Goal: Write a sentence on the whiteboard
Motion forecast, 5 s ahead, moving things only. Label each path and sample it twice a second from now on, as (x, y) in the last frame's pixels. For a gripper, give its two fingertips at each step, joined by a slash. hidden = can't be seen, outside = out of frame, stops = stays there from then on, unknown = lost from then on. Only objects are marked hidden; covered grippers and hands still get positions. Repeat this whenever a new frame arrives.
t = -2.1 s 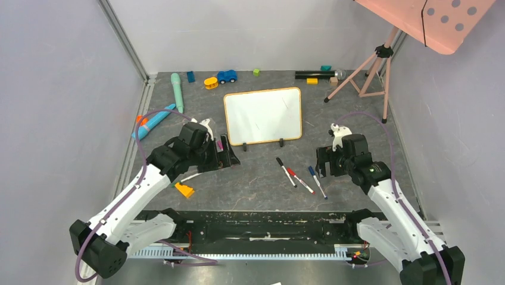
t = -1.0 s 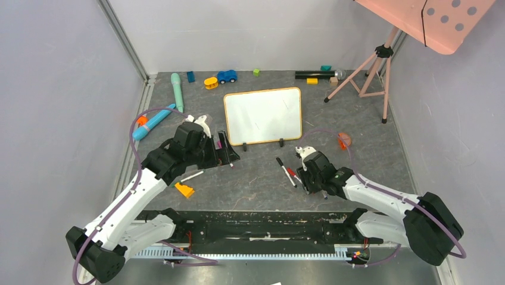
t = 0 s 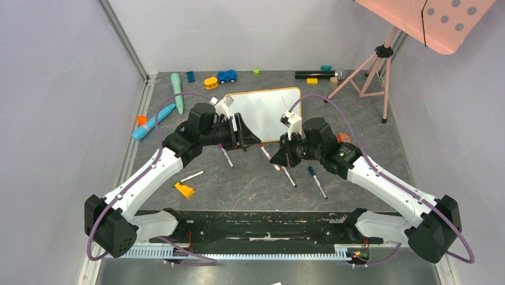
red marker with white barrel: (271, 159) (267, 158) (266, 158) (266, 158) (278, 141) (282, 135) (282, 133) (284, 135) (292, 140) (314, 140) (330, 143)
red marker cap: (263, 148) (258, 147) (257, 146) (257, 146) (263, 127) (264, 119) (263, 117) (246, 110) (233, 119) (256, 139) (281, 152)
robot's left gripper: (250, 144)/(260, 141) (250, 143)/(261, 140) (253, 144)/(260, 142) (258, 141)/(259, 141) (265, 123)/(265, 122) (266, 115)/(266, 115) (266, 114)/(266, 113) (256, 111)/(256, 111) (233, 114)/(233, 114) (257, 140)/(258, 140) (284, 154)/(285, 154)
robot's right gripper: (271, 160)/(272, 160) (268, 161)/(268, 161) (267, 161)/(267, 161) (264, 164)/(270, 158) (269, 145)/(278, 141) (274, 130)/(276, 130) (274, 127)/(274, 127) (278, 132)/(278, 132) (290, 138)/(291, 138) (312, 138)/(313, 138) (327, 140)/(329, 140)

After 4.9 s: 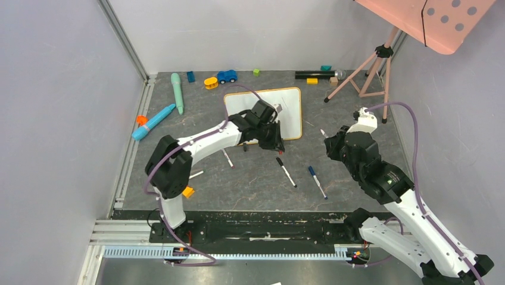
red marker with white barrel: (330, 143) (329, 144) (327, 146) (325, 151) (323, 148) (322, 136) (317, 119) (325, 102) (310, 94) (301, 90) (298, 93)
red marker cap: (280, 150) (287, 164) (293, 164) stops
robot's left gripper: (282, 150)/(282, 150) (289, 164)/(290, 164) (277, 166)/(290, 167) (271, 148)/(289, 152) (255, 136)/(273, 143) (227, 102)/(243, 100) (214, 85)/(229, 80) (211, 73)/(223, 66) (222, 79)/(231, 73) (226, 87)/(233, 82) (226, 92)/(233, 88)
robot's right gripper: (327, 139)/(328, 140) (327, 141)/(328, 141) (326, 143)/(327, 143) (323, 150)/(325, 151) (319, 145)/(320, 146) (324, 142)/(325, 142) (321, 126)/(322, 126) (325, 97)/(327, 97) (308, 91)/(309, 91) (298, 88)/(300, 88) (295, 91)/(296, 91)

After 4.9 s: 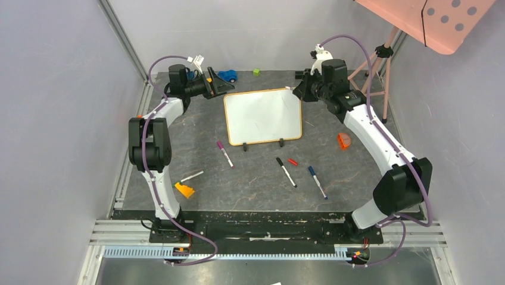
robot's left gripper: (226, 92)/(233, 87) (229, 94)/(234, 91) (230, 93)/(232, 93) (231, 93)/(231, 94) (228, 102)/(228, 102) (227, 115)/(227, 115) (227, 127)/(228, 127) (229, 129)/(230, 129) (229, 130)/(231, 130) (231, 131)/(231, 131) (234, 129)/(235, 130)

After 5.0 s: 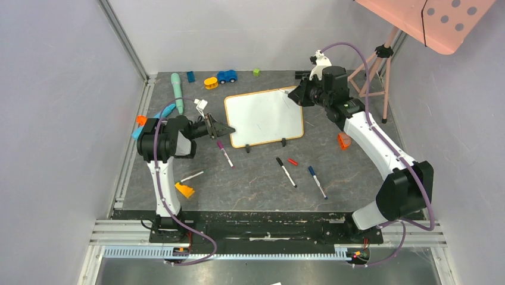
red marker with white barrel: (294, 96) (294, 96) (294, 98) (294, 100) (284, 111) (280, 116) (278, 119) (280, 116) (284, 113) (275, 115) (269, 117)
robot's right gripper: (291, 95)/(292, 94) (290, 94)/(292, 94) (291, 95)/(292, 95) (290, 96)/(291, 96) (283, 109)/(284, 109) (277, 116)/(278, 116) (276, 117)/(277, 116) (278, 112)/(279, 111) (281, 110)/(282, 109) (273, 113)/(274, 113) (266, 115)/(267, 115)

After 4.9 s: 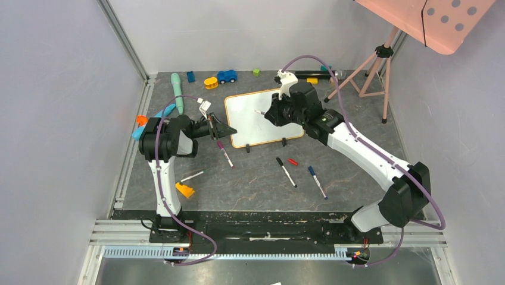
red marker with white barrel: (270, 117) (267, 118) (267, 117) (260, 121) (258, 119) (253, 118) (247, 119) stops
robot's right gripper: (266, 115)/(268, 114) (263, 116)/(264, 116) (264, 116)/(265, 115) (257, 118)/(258, 118) (255, 116)/(256, 115) (250, 118)/(251, 117) (243, 117)/(244, 117) (243, 116)/(244, 115) stops

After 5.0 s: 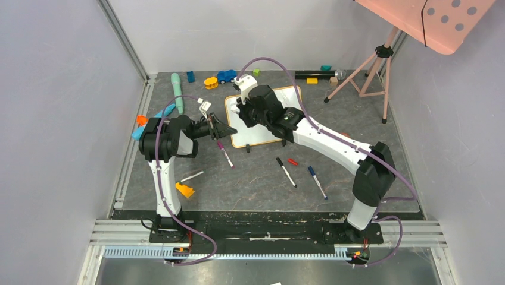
red marker with white barrel: (245, 117) (244, 116) (242, 113) (241, 109) (241, 107) (241, 107) (241, 108) (241, 109) (241, 109) (242, 110) (244, 113)
robot's right gripper: (241, 114)/(242, 113) (241, 114)/(242, 114) (237, 111)/(239, 110) (236, 104)/(237, 104) (239, 103)/(240, 102) (239, 105)/(240, 105) (241, 105)/(243, 104) (243, 105)/(244, 104) (243, 105)/(244, 104) (242, 105)/(244, 104) (245, 111)/(246, 110)

